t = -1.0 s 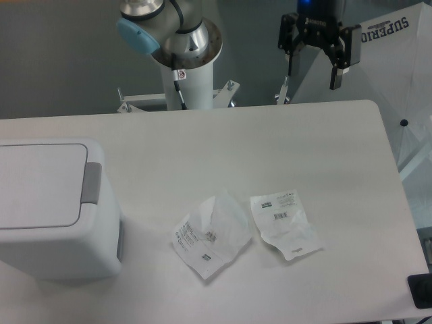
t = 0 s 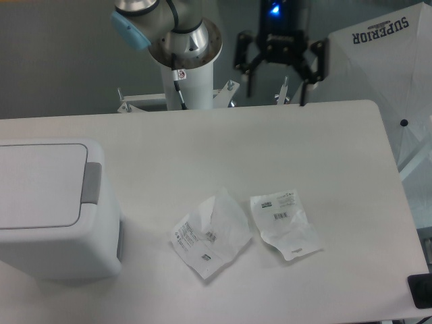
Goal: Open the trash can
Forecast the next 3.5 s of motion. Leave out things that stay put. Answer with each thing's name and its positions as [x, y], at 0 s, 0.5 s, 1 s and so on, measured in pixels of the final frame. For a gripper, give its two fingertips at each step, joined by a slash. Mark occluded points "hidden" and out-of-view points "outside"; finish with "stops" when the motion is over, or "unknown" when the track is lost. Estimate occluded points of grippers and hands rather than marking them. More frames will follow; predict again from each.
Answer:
black two-finger gripper: [249, 97]/[302, 106] [192, 131]/[247, 141] [134, 165]/[191, 176] [105, 183]/[162, 195] [98, 188]/[155, 200] [92, 193]/[147, 205] stops

